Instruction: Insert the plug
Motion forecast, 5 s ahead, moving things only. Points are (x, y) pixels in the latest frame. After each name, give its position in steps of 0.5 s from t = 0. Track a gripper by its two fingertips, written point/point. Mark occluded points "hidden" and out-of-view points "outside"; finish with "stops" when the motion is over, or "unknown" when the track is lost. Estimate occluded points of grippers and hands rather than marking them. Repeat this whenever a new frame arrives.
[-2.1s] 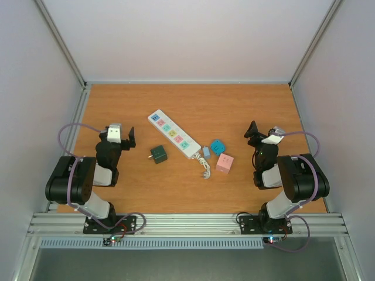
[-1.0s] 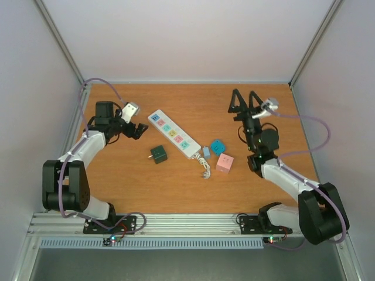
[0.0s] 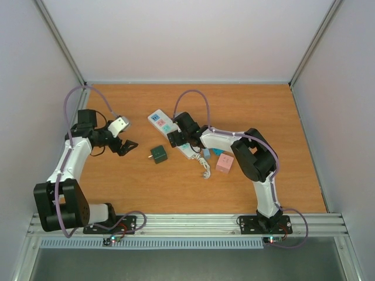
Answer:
white power strip: (174, 134) (173, 135) (174, 134) (174, 146) (169, 178) (171, 182) (171, 182) (171, 182) (171, 180) (172, 175) (172, 174)
robot's left gripper: (125, 130)/(137, 145) (125, 132)/(136, 148) (126, 133)/(136, 150) (126, 135)/(134, 155) (131, 148)/(134, 172) (138, 166)/(136, 188) (145, 166)/(142, 187) (147, 165)/(144, 182) (146, 168)/(144, 182) (143, 166)/(142, 187) (152, 143)/(158, 162)
robot's right gripper: (170, 141)/(184, 128) (171, 147)/(181, 134) (172, 147)/(182, 133) (175, 158)/(182, 140) (177, 193)/(178, 173) (177, 196)/(178, 175) (174, 165)/(192, 153) (195, 184)/(202, 184) (210, 197)/(214, 197) (214, 177)/(223, 178) (185, 155)/(207, 153)

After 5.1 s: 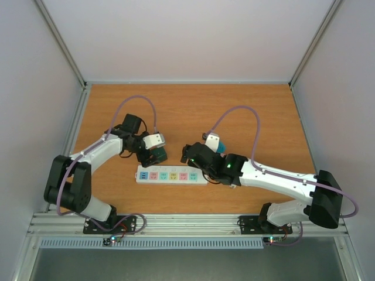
dark green cube plug: (158, 154) (159, 153) (164, 147) (167, 158) (170, 155) (170, 150) (170, 147) (169, 141) (167, 135) (167, 135) (172, 133)
robot's left gripper: (153, 144)/(160, 162) (156, 148)/(161, 160) (163, 142)/(167, 152) (168, 153)/(166, 167) (167, 148)/(169, 163) (167, 137)/(171, 149) (167, 135)/(170, 142) (169, 138)/(169, 144) (162, 129)/(168, 136) (164, 130)/(168, 137) (167, 126)/(177, 149)
robot's right gripper: (183, 153)/(205, 152) (181, 144)/(201, 144) (181, 146)/(199, 145) (180, 153)/(191, 148) (177, 156)/(187, 151) (172, 145)/(183, 147) (170, 139)/(181, 143) (168, 138)/(178, 142) (167, 133)/(174, 136) (165, 135)/(170, 138) (170, 133)/(177, 134)

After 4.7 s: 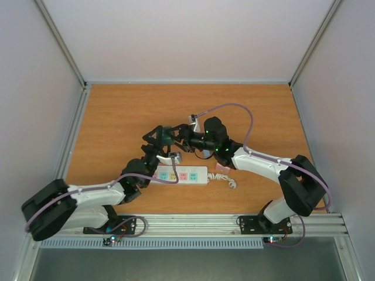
white power strip: (172, 174) (172, 174) (172, 174) (172, 174) (172, 174) (172, 174) (174, 174) (177, 173) (180, 172) stops
dark green cube plug: (167, 136) (173, 138) (172, 150) (171, 151) (168, 154) hidden hidden hidden hidden hidden hidden
pink cube plug: (223, 164) (223, 164) hidden hidden hidden hidden hidden hidden (227, 152) stops
robot's left gripper: (161, 127)/(169, 139) (166, 132)/(174, 157) (163, 138)/(170, 162) (166, 145)/(170, 159) (166, 146)/(172, 161) (158, 163)/(158, 185) (147, 164)/(146, 185) (149, 168)/(148, 184) (154, 168)/(157, 186) (140, 153)/(147, 172) (133, 155)/(143, 170)
robot's right gripper: (164, 136)/(170, 138) (174, 135)/(182, 136) (166, 153)/(175, 150) (162, 155)/(172, 150) (158, 154)/(168, 151) (176, 149)/(188, 147) (183, 150)/(195, 147) (185, 151)/(197, 148) (187, 154)/(200, 151) (169, 168)/(182, 163) (155, 177)/(167, 170)

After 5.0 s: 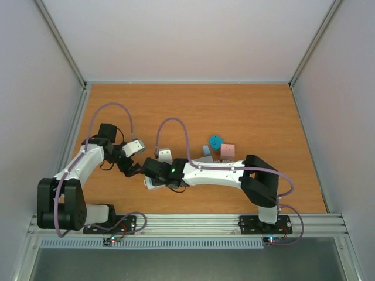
robot's right gripper: (155, 177)/(167, 170) (154, 176)/(166, 170) (155, 176)/(167, 170) (157, 176)/(169, 170) (158, 177)/(170, 171) (157, 177)/(169, 171) (157, 178)/(169, 171) (158, 179)/(170, 172) (159, 179)/(170, 172) (156, 181)/(175, 170) (158, 182)/(176, 171)

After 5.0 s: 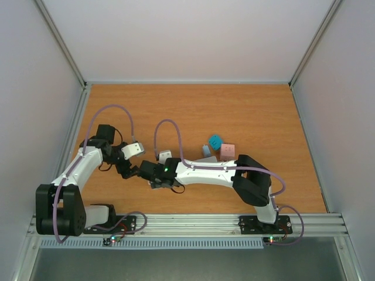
white power strip: (184, 172) (184, 172) (184, 172) (184, 172) (184, 172) (184, 172) (184, 172) (184, 172) (183, 173) (179, 175) (169, 179)
dark green cube plug: hidden hidden hidden hidden hidden hidden (167, 175) (167, 175) (166, 175) (160, 177) (150, 179)
robot's left gripper: (133, 155)/(141, 172) (133, 154)/(141, 172) (133, 154)/(140, 172) (136, 149)/(143, 166) (136, 150)/(143, 167) (136, 152)/(142, 170) (154, 152)/(157, 173) (182, 166)/(183, 187) (189, 162)/(191, 181) (184, 169)/(182, 186) (173, 165)/(171, 186)
robot's right gripper: (157, 182)/(176, 171) (159, 178)/(172, 170) (161, 178)/(172, 171) (161, 180)/(172, 172) (162, 181)/(173, 173) (156, 182)/(176, 171) (185, 140)/(208, 139) (214, 136)/(236, 140) (217, 141)/(237, 144) (218, 146)/(236, 148) (217, 151)/(234, 152)

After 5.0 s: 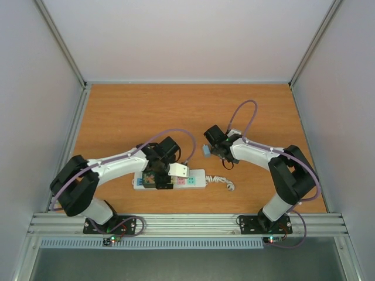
pink cube plug: hidden hidden hidden hidden (195, 135) (180, 138) (169, 147) (167, 152) (160, 153) (173, 156) (168, 156)
robot's left gripper: (174, 166)/(172, 188) (170, 160)/(168, 183) (166, 158)/(165, 180) (167, 156)/(166, 179) (168, 148)/(171, 172) (156, 132)/(170, 149) (158, 140)/(170, 155) (160, 143)/(169, 154) (155, 146)/(163, 154) (170, 143)/(173, 158) (166, 150)/(164, 166)
robot's right gripper: (218, 151)/(235, 152) (212, 149)/(231, 150) (214, 155)/(229, 155) (212, 148)/(225, 148) (189, 139)/(201, 141) (173, 140)/(181, 144) (162, 151)/(169, 154) (160, 157)/(168, 159) (155, 156)/(163, 158) (166, 142)/(185, 140) (177, 154)/(193, 142)

